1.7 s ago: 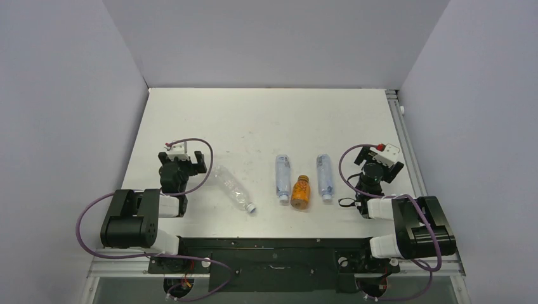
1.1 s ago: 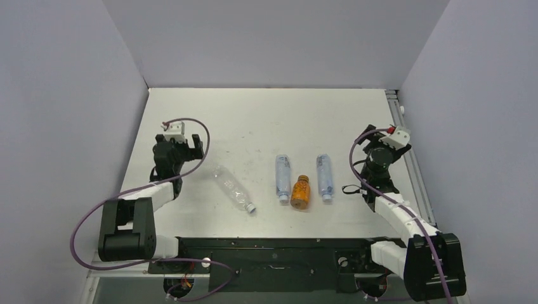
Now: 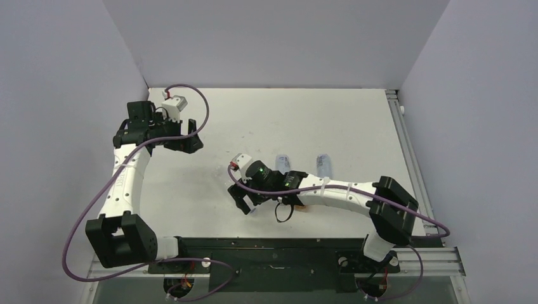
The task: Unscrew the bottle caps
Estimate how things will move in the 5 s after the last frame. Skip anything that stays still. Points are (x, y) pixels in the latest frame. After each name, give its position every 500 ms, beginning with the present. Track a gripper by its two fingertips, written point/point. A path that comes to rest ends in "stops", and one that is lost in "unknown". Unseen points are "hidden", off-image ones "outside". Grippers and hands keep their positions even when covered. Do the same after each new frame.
clear plastic bottle: (234, 188) (234, 188) (233, 174) (232, 152) (225, 144) (220, 158) (215, 160) (220, 158) (225, 155) stops
white and blue bottle cap: (250, 208) hidden hidden hidden hidden hidden hidden hidden (243, 134) hidden hidden
robot's left gripper: (183, 138)/(203, 144) (187, 141)/(206, 147) (192, 140)/(210, 151) (202, 132)/(216, 156) (226, 147)/(227, 174) (227, 146)/(224, 166) (227, 153)/(226, 162) (223, 149)/(229, 160) (228, 154)/(235, 164) (231, 151)/(238, 160) (230, 148)/(238, 157)
robot's right gripper: (237, 205)/(253, 189) (243, 208)/(252, 199) (248, 197)/(252, 194) (247, 174)/(252, 170) (244, 168)/(248, 165) (243, 180)/(246, 177) (242, 176)/(245, 173) (238, 142)/(259, 130) (241, 125)/(263, 120) (233, 125)/(250, 120) (233, 126)/(239, 125)

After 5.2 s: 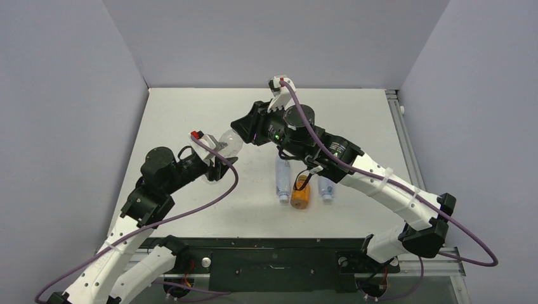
clear plastic bottle: (224, 149) (231, 161) (229, 155) (223, 148) (223, 146) (228, 155) (232, 159) (220, 141) (219, 140) (222, 143) (230, 160)
white and blue bottle cap: hidden (244, 125) hidden (235, 115) hidden hidden (245, 120) (233, 107) (232, 107) (228, 108) (239, 122)
robot's left gripper: (230, 147)/(238, 156) (244, 154)/(248, 165) (244, 151)/(248, 162) (233, 140)/(240, 150) (232, 140)/(240, 151) (243, 148)/(247, 159) (246, 152)/(249, 164) (231, 131)/(239, 142) (230, 132)/(238, 143) (231, 136)/(238, 147) (246, 157)/(247, 170)
robot's right gripper: (232, 124)/(237, 123) (234, 127)/(237, 122) (228, 126)/(246, 111) (224, 121)/(234, 117) (224, 116)/(230, 114) (228, 119)/(231, 115) (223, 130)/(238, 111) (218, 117)/(232, 110) (220, 112)/(231, 107) (219, 112)/(225, 109) (231, 132)/(233, 125)

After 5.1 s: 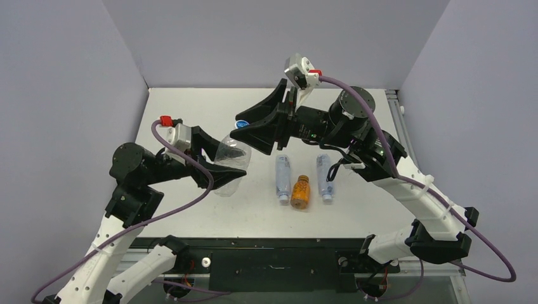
clear plastic bottle: (231, 163) (222, 145) (220, 141) (229, 157) (232, 168) (221, 146) (219, 144) (228, 153) (230, 165) (223, 147) (219, 141)
white and blue bottle cap: (241, 124) hidden (231, 108) (240, 121) (245, 132) hidden hidden hidden (246, 134) hidden (234, 107)
robot's left gripper: (246, 157)/(247, 170) (233, 137)/(240, 148) (229, 134)/(237, 145) (243, 149)/(247, 161) (247, 164)/(247, 177) (232, 138)/(239, 149) (229, 135)/(236, 146) (240, 146)/(245, 158) (246, 159)/(247, 172) (232, 138)/(239, 149) (227, 133)/(235, 144)
robot's right gripper: (231, 132)/(234, 120) (218, 112)/(239, 99) (221, 113)/(226, 110) (227, 128)/(231, 122) (228, 152)/(232, 127) (216, 106)/(238, 94) (216, 111)/(222, 108) (219, 123)/(224, 118) (222, 141)/(233, 115) (214, 111)/(238, 99) (222, 112)/(227, 109)

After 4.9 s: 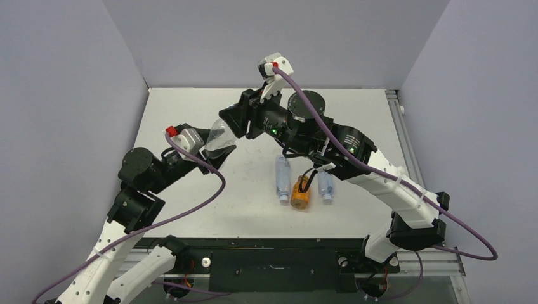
clear plastic bottle: (219, 140) (220, 145) (222, 150) (221, 150) (219, 143) (225, 152) (230, 158) (222, 146) (219, 144) (229, 155) (236, 163)
white and blue bottle cap: (234, 107) hidden hidden hidden (231, 112) (237, 120) (244, 125) hidden hidden hidden (256, 130)
robot's left gripper: (227, 133)/(235, 144) (237, 149)/(243, 162) (245, 169)/(246, 183) (233, 142)/(239, 154) (227, 135)/(235, 146) (232, 140)/(238, 151) (245, 160)/(247, 174) (232, 136)/(239, 148) (227, 134)/(235, 144) (243, 154)/(246, 167) (247, 160)/(249, 173)
robot's right gripper: (220, 113)/(228, 109) (230, 131)/(234, 127) (233, 159)/(241, 136) (218, 116)/(237, 103) (222, 117)/(234, 110) (224, 120)/(229, 116) (239, 140)/(241, 129) (225, 107)/(246, 91) (220, 114)/(225, 111) (232, 135)/(234, 129) (244, 138)/(245, 131)

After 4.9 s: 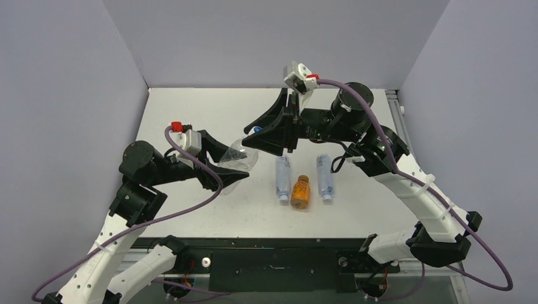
clear plastic bottle: (237, 163) (229, 161) (217, 155) (215, 144) (214, 139) (214, 140) (215, 143) (220, 147) (224, 151) (229, 149) (234, 146)
white and blue bottle cap: (256, 130) hidden hidden hidden hidden hidden (244, 196) stops
robot's left gripper: (247, 160)/(249, 173) (243, 159)/(246, 172) (225, 148)/(232, 160) (220, 136)/(228, 145) (219, 137)/(228, 146) (217, 138)/(226, 147) (222, 141)/(230, 150) (227, 145)/(234, 155) (220, 140)/(238, 164) (191, 142)/(217, 158) (196, 146)/(220, 162)
robot's right gripper: (243, 139)/(244, 132) (252, 103)/(254, 97) (248, 147)/(253, 145) (242, 167)/(247, 165) (240, 180)/(245, 179) (236, 183)/(254, 177) (240, 108)/(256, 97) (215, 133)/(223, 122) (224, 120)/(228, 116) (227, 117)/(232, 114) (223, 122)/(228, 119)

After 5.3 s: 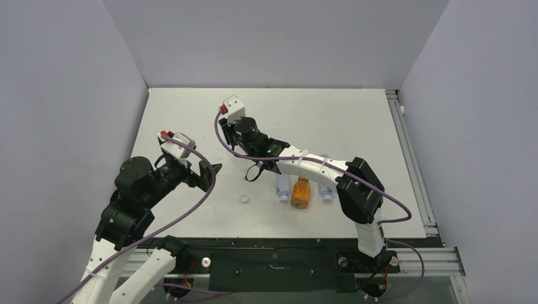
bluish labelled water bottle: (283, 178) (283, 178) (283, 178) (283, 178) (283, 178) (283, 178) (283, 178) (277, 159) (264, 136) (235, 158) (221, 160)
robot's left gripper: (198, 147)/(222, 164) (200, 148)/(223, 166) (201, 149)/(224, 167) (201, 148)/(224, 167) (205, 145)/(226, 165) (211, 144)/(230, 168) (212, 143)/(230, 169) (212, 134)/(230, 164) (224, 139)/(230, 161) (230, 148)/(232, 158) (230, 152)/(230, 157)
robot's right gripper: (223, 127)/(228, 124) (222, 133)/(226, 130) (219, 139)/(233, 131) (218, 132)/(238, 121) (259, 134)/(282, 130) (269, 173)/(290, 169) (272, 184)/(286, 181) (272, 166)/(283, 165) (256, 145)/(265, 141) (228, 171)/(237, 164) (217, 174)/(225, 166)

